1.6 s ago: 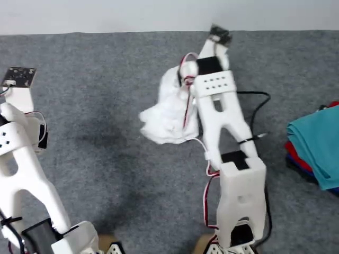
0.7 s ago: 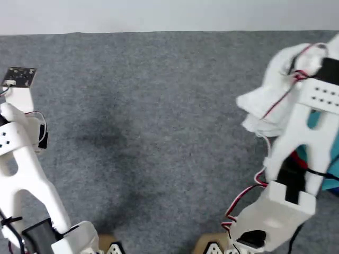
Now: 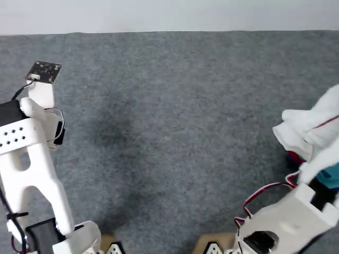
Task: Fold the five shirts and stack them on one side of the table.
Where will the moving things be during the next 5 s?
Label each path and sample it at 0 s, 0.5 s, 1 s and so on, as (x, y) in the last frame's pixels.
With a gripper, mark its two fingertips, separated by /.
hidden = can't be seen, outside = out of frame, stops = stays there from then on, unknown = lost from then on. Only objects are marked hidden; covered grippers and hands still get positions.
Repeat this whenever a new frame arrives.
white folded shirt: (317, 130) (319, 138) (322, 145) (321, 145) (318, 146) (317, 146) stops
right gripper: outside outside outside outside (314, 136)/(318, 139) (303, 130)/(308, 133) (306, 119)/(311, 123) (313, 125)/(318, 129) (300, 130)/(305, 133) (313, 126)/(317, 130) (304, 137)/(309, 141)

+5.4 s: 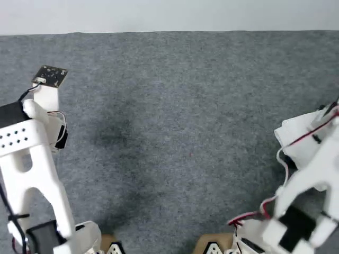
left gripper: (56, 145)/(50, 145) (75, 145)/(69, 145) (94, 145)/(88, 145) (109, 146)/(103, 147) (106, 154)/(100, 155) (103, 163)/(97, 163) (103, 170)/(97, 170) stops
right gripper: (319, 142)/(324, 146) (287, 152)/(292, 155) (255, 162)/(260, 164) (229, 171)/(234, 172) (226, 177)/(231, 178) (222, 182)/(228, 183) (220, 186)/(226, 186) stops

